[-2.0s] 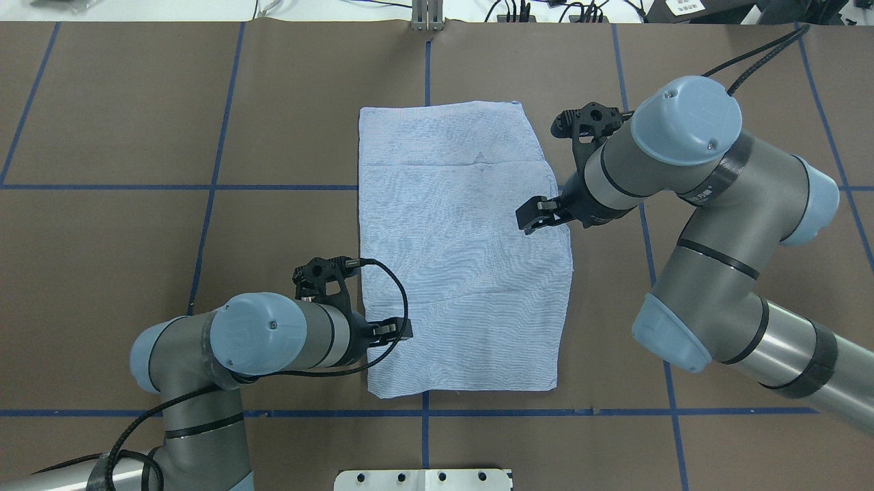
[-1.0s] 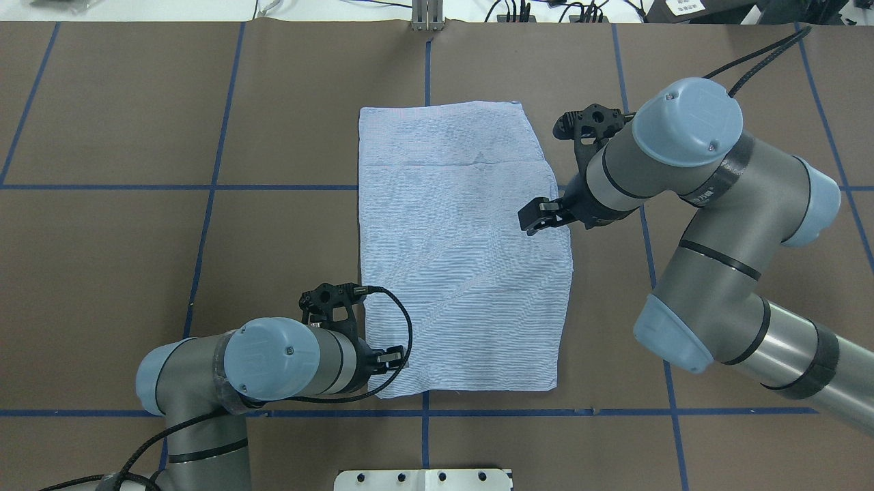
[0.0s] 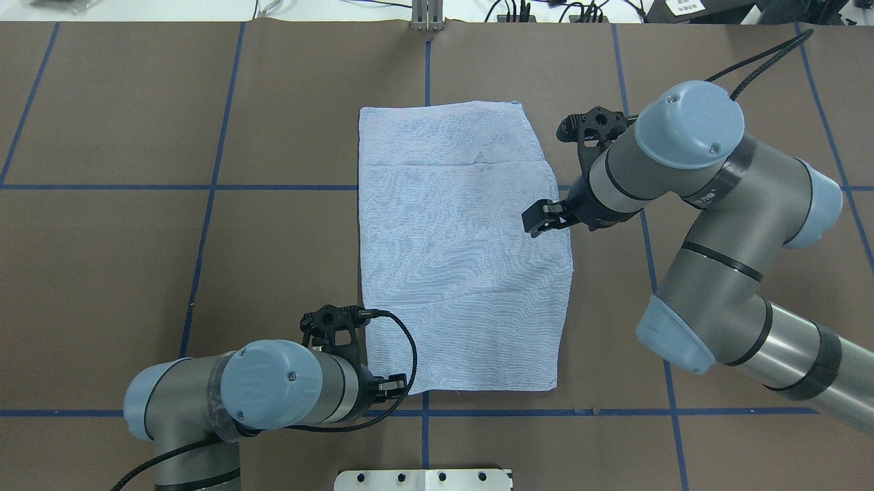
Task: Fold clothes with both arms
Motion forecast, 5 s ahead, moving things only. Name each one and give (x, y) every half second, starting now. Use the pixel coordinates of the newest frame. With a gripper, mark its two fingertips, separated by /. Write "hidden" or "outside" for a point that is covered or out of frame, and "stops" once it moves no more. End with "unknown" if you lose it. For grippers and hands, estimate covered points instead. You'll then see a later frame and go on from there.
robot's left gripper: (364, 395)/(396, 390) (364, 396)/(396, 392) (365, 397)/(395, 393) (369, 396)/(395, 393) (368, 393)/(394, 390) (367, 392)/(393, 389) (380, 391)/(388, 390) (385, 381)/(385, 381) (381, 369)/(382, 369) (380, 381)/(381, 381) (381, 383)/(382, 383)
robot's right gripper: (534, 233)/(587, 226) (535, 232)/(588, 225) (536, 232)/(589, 226) (538, 233)/(591, 227) (540, 233)/(592, 227) (540, 234)/(593, 227) (542, 235)/(595, 229) (538, 239)/(591, 235) (514, 269)/(566, 271) (493, 310)/(545, 321) (495, 335)/(543, 360)

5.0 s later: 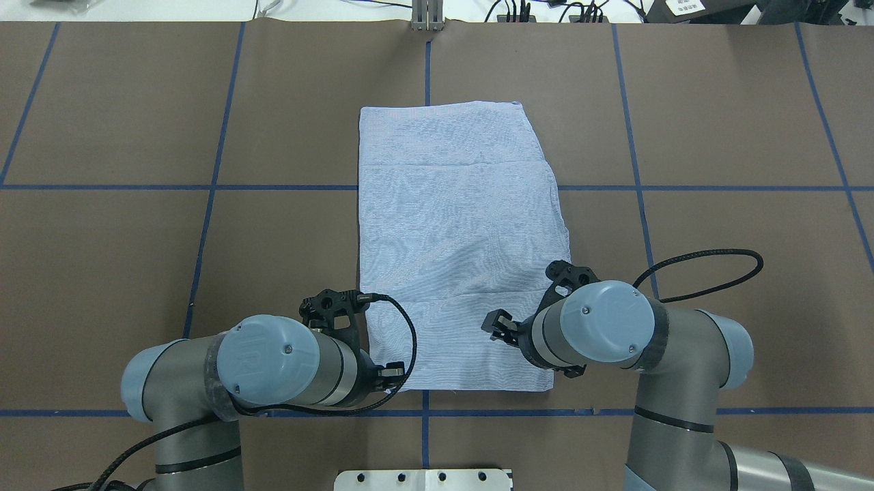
light blue striped garment: (462, 248) (462, 248) (462, 248) (462, 248) (462, 248) (462, 248) (462, 251) (463, 254) (461, 255) (449, 273) (438, 307)
robot's left gripper: (381, 383)/(382, 383) (382, 384)/(383, 383) (382, 384)/(383, 383) (382, 384)/(383, 384) (382, 384)/(383, 384) (381, 384)/(382, 384) (381, 384)/(381, 384) (380, 384)/(381, 384) (381, 385)/(382, 384) (358, 399)/(359, 399) (339, 436)/(340, 436)
robot's right gripper: (496, 336)/(543, 361) (513, 351)/(560, 379) (509, 369)/(557, 396) (508, 372)/(556, 399) (509, 373)/(556, 400) (511, 375)/(553, 399) (514, 380)/(537, 393) (521, 378)/(523, 379) (516, 376)/(518, 377) (509, 391)/(511, 392) (504, 433)/(506, 434)

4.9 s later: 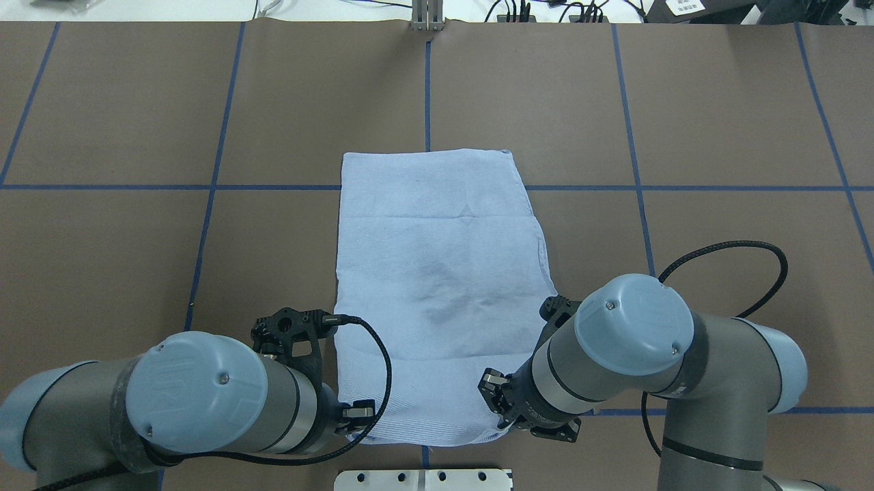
light blue striped garment: (441, 299) (431, 324) (426, 313) (431, 289) (432, 279) (432, 272) (433, 265) stops
robot's left gripper: (345, 426)/(346, 425) (321, 468)/(323, 468) (328, 441)/(329, 441) (325, 332)/(326, 332) (330, 268)/(331, 268) (336, 241)/(337, 240) (343, 231)/(344, 231) (330, 226)/(354, 221) (291, 203)/(341, 192) (222, 154)/(273, 149) (108, 91)/(161, 97)
robot's right gripper: (504, 424)/(506, 425) (501, 445)/(503, 446) (493, 386)/(495, 388) (485, 307)/(487, 308) (483, 259)/(485, 260) (471, 227)/(473, 228) (470, 213)/(472, 214) (459, 194)/(480, 206) (446, 164)/(493, 188) (515, 131)/(564, 147) (658, 106)/(711, 107)

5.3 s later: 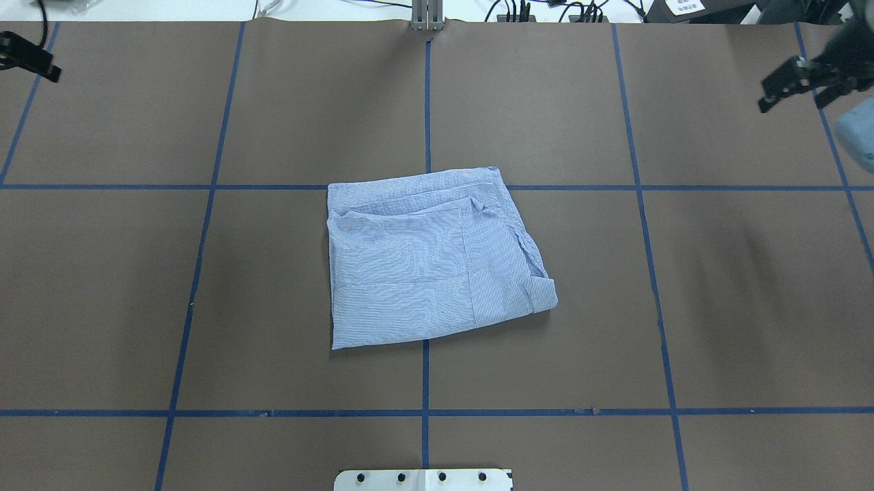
robot's left gripper: (4, 65)/(61, 79) outside outside outside outside outside outside outside outside stops
robot's right gripper: (757, 109)/(809, 105) outside outside outside outside outside outside outside outside outside outside

